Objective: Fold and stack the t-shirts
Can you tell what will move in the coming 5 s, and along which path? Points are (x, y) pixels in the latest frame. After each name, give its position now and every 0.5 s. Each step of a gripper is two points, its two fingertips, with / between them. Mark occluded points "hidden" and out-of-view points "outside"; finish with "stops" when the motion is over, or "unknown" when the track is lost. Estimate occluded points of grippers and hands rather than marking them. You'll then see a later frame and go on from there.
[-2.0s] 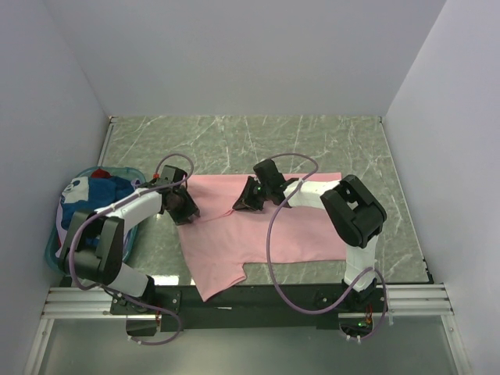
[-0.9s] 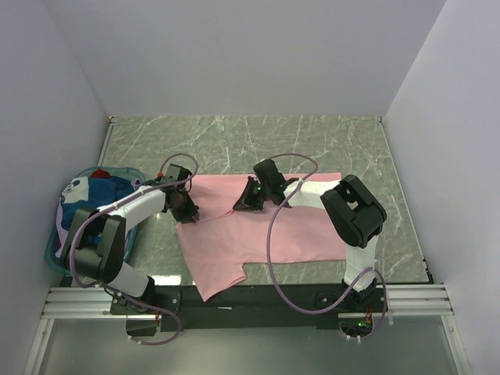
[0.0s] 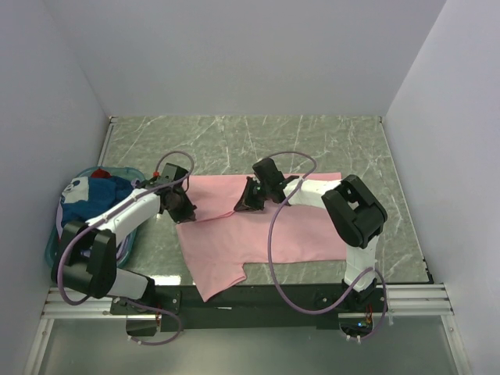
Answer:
pink t-shirt: (257, 225) (256, 227) (256, 227) (256, 228) (256, 226) (256, 211) (256, 202) (255, 198) (255, 198) stops
robot's left gripper: (195, 219)/(195, 219) (192, 218)/(192, 218) (193, 230)/(194, 230) (186, 214)/(197, 206) (185, 193)/(191, 189) (187, 177)/(192, 172) (188, 163)/(196, 156) (188, 163)/(196, 156) (187, 163)/(195, 155) (180, 162)/(195, 149) (171, 189)/(187, 176)
robot's right gripper: (235, 209)/(235, 209) (234, 210)/(234, 210) (235, 211)/(235, 211) (249, 193)/(259, 195) (314, 175)/(321, 180) (321, 170)/(326, 175) (322, 156)/(328, 161) (329, 170)/(332, 174) (337, 170)/(338, 171) (340, 161)/(347, 168) (327, 184)/(339, 192)

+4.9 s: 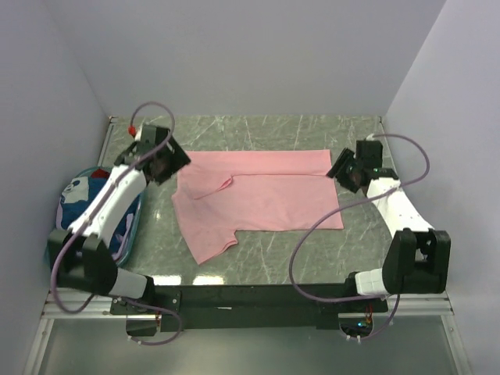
robot's left gripper: (170, 177)/(188, 163) (171, 228)/(183, 219) (176, 233)/(186, 227) (179, 232)/(180, 231) (180, 232)/(180, 232) (180, 232)/(180, 232) (181, 232)/(181, 232) (181, 232)/(181, 232) (178, 237)/(178, 237) (175, 224)/(175, 224) (173, 206)/(173, 206)
robot's right gripper: (328, 175)/(341, 183) (327, 210)/(338, 216) (328, 212)/(338, 217) (330, 218)/(341, 223) (332, 225)/(342, 230) (335, 225)/(343, 230) (336, 226)/(344, 231) (339, 227)/(340, 228) (343, 234)/(343, 234) (345, 217)/(345, 217) (343, 205)/(343, 205)

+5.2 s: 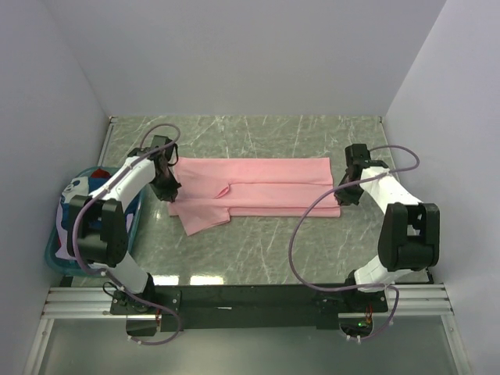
robot's left gripper: (173, 201)/(173, 201) (172, 190)/(172, 190) (173, 192)/(173, 192) (169, 195)/(173, 193) (158, 194)/(178, 181) (180, 227)/(192, 219) (194, 227)/(196, 225) (196, 190)/(196, 190) (199, 170)/(199, 170) (198, 168)/(198, 168) (195, 168)/(198, 167)
robot's right gripper: (341, 204)/(341, 204) (340, 199)/(340, 199) (337, 196)/(337, 196) (334, 194)/(337, 195) (310, 175)/(323, 182) (284, 193)/(295, 198) (285, 192)/(297, 196) (287, 195)/(300, 199) (290, 197)/(303, 200) (292, 199)/(304, 202) (302, 198)/(314, 203)

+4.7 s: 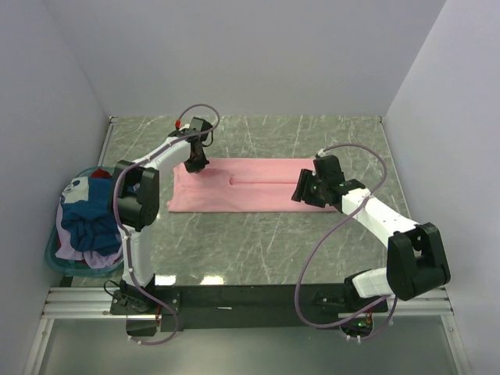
pink t-shirt: (252, 185) (252, 185) (252, 185) (252, 185) (251, 184) (253, 184) (256, 184) (258, 184) (258, 188) (254, 196) (251, 199)
robot's left gripper: (197, 171)/(197, 171) (188, 167)/(200, 162) (179, 185)/(186, 181) (174, 203)/(180, 199) (171, 180)/(184, 170) (170, 190)/(184, 181) (175, 196)/(190, 187) (203, 182)/(215, 176) (206, 183)/(218, 179) (205, 163)/(224, 162) (203, 153)/(226, 155)
robot's right gripper: (293, 198)/(306, 201) (308, 197)/(319, 203) (314, 196)/(321, 201) (321, 203)/(327, 209) (321, 196)/(328, 200) (325, 197)/(328, 199) (330, 192)/(336, 196) (311, 198)/(322, 201) (299, 215)/(310, 215) (260, 251)/(270, 246) (240, 248)/(251, 242)

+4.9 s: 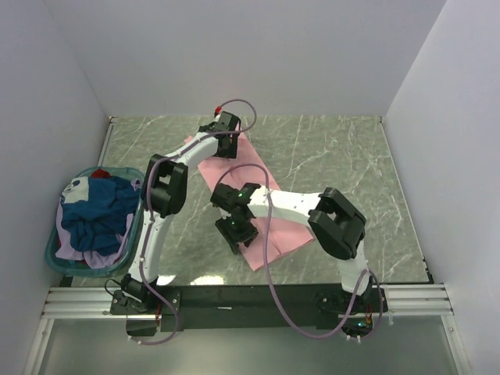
pink t-shirt: (251, 199) (249, 197) (251, 197) (247, 194) (244, 191) (243, 191) (243, 191) (243, 191) (243, 191) (244, 195) (244, 199)
robot's left gripper: (204, 154)/(226, 156) (202, 136)/(226, 130) (210, 160)/(230, 153) (215, 166)/(236, 162) (220, 156)/(242, 154) (208, 142)/(233, 133) (193, 241)/(215, 232) (205, 252)/(225, 243) (208, 258)/(222, 253) (214, 260)/(218, 259) (219, 265)/(219, 265)
robot's right gripper: (235, 253)/(246, 246) (263, 228)/(282, 222) (263, 238)/(281, 232) (251, 250)/(269, 242) (238, 243)/(256, 236) (271, 239)/(285, 238) (274, 247)/(286, 247) (278, 247)/(282, 247) (280, 247)/(280, 247) (280, 247)/(280, 247) (282, 254)/(282, 254)

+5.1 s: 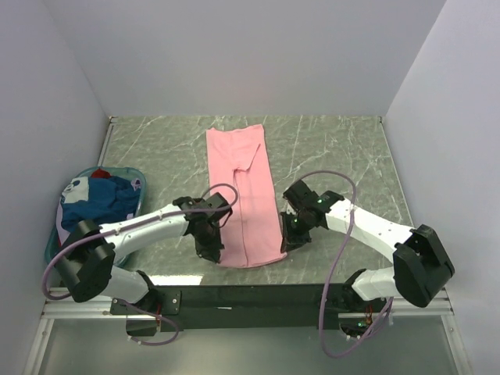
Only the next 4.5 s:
pink t-shirt: (245, 198) (241, 177) (240, 173) (239, 170) stops
robot's left gripper: (218, 261)/(218, 261) (212, 198)/(212, 198) (208, 182)/(208, 182) (210, 175)/(210, 175) (211, 172)/(211, 172) (209, 167)/(209, 167) (210, 172)/(210, 172) (202, 174)/(211, 171) (210, 173)/(220, 167) (222, 202)/(226, 200)
robot's right gripper: (282, 250)/(282, 250) (271, 196)/(271, 196) (268, 176)/(268, 176) (267, 176)/(267, 176) (267, 172)/(267, 172) (269, 165)/(269, 165) (267, 169)/(267, 169) (268, 169)/(273, 168) (249, 170)/(255, 168) (243, 182)/(248, 182)

